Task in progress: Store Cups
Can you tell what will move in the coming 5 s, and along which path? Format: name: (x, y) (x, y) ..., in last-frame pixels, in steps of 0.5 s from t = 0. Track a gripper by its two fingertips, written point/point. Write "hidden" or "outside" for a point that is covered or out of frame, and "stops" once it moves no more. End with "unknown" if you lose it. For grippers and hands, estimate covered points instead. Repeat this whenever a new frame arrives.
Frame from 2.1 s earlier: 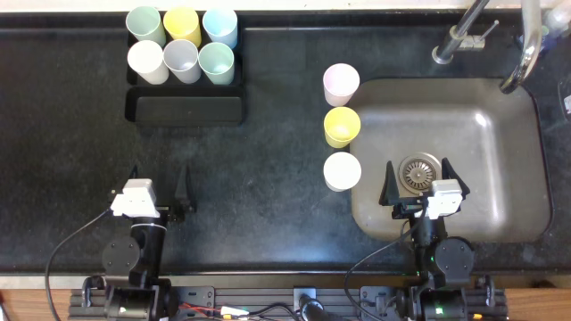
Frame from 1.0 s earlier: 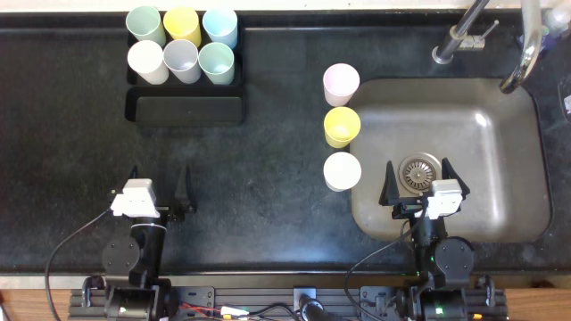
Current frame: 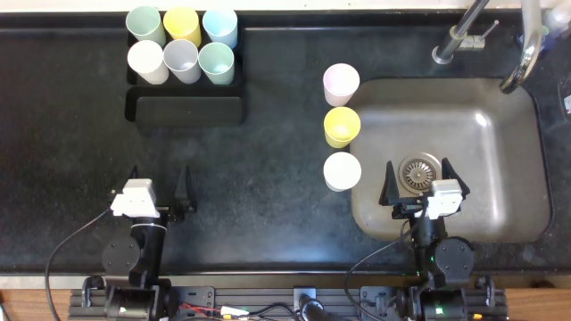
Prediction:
pink cup: (341, 84) (341, 84) (341, 84) (341, 84) (341, 84) (341, 84) (337, 82) (327, 76) (317, 71) (231, 61) (145, 88)
left gripper: (136, 165)/(186, 165) (136, 165)/(186, 165) (139, 164)/(189, 165) (165, 108)/(212, 115) (219, 37)/(258, 45) (273, 60)/(305, 64) (304, 72)/(328, 73) (301, 68)/(318, 69) (298, 64)/(307, 65) (213, 59)/(218, 59) (130, 89)/(134, 86)

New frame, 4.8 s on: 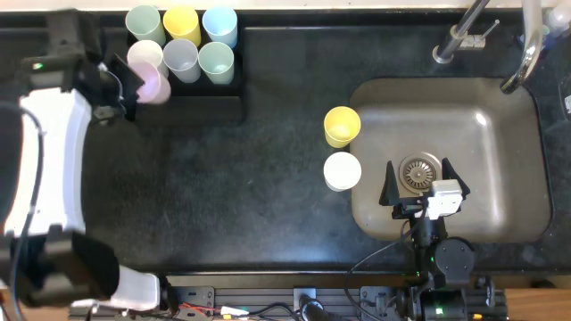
pink cup: (149, 83) (139, 95) stops
left gripper: (133, 84)/(137, 81) (125, 96)/(129, 94) (123, 97)/(128, 94) (125, 99)/(130, 97) (119, 106)/(137, 94) (154, 94)/(182, 80) (310, 116)/(343, 118) (313, 125)/(342, 128) (314, 127)/(338, 127) (319, 127)/(327, 127) (317, 122)/(321, 123)

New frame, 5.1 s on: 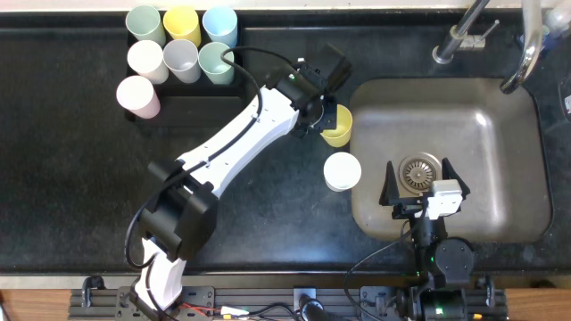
yellow cup: (335, 125) (297, 90) (251, 89) (206, 89) (179, 90) (180, 94) (182, 98) stops
left gripper: (316, 121)/(320, 122) (275, 88)/(280, 89) (231, 89)/(236, 89) (187, 90)/(192, 88) (160, 92)/(168, 87) (159, 96)/(174, 85) (157, 99)/(180, 83) (151, 118)/(183, 106) (143, 142)/(185, 136) (136, 165)/(187, 167) (135, 165)/(187, 166)

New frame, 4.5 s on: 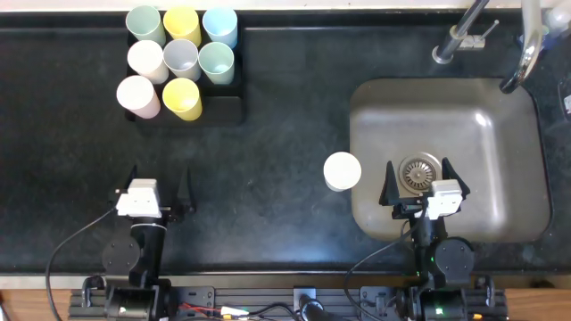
white cup: (342, 171) (342, 171) (342, 171) (342, 171) (342, 171) (342, 171) (342, 171) (339, 163) (323, 122) (262, 75) (225, 91)
right gripper: (389, 161)/(445, 158) (389, 161)/(445, 158) (389, 161)/(445, 158) (386, 163)/(438, 160) (379, 168)/(420, 164) (362, 169)/(392, 161) (351, 167)/(375, 157) (347, 158)/(367, 149) (337, 115)/(344, 111) (279, 69)/(284, 66) (235, 83)/(239, 80)

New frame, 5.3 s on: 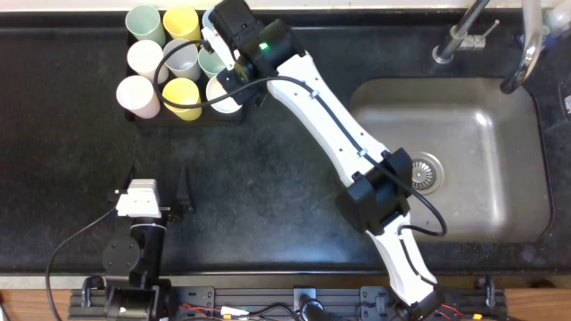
right gripper: (235, 85)/(239, 82) (233, 90)/(238, 88) (233, 93)/(237, 90) (226, 99)/(245, 84) (219, 85)/(242, 69) (310, 50)/(349, 39) (396, 63)/(461, 57) (409, 132)/(473, 132) (398, 155)/(455, 155) (401, 159)/(459, 160) (401, 159)/(459, 160)

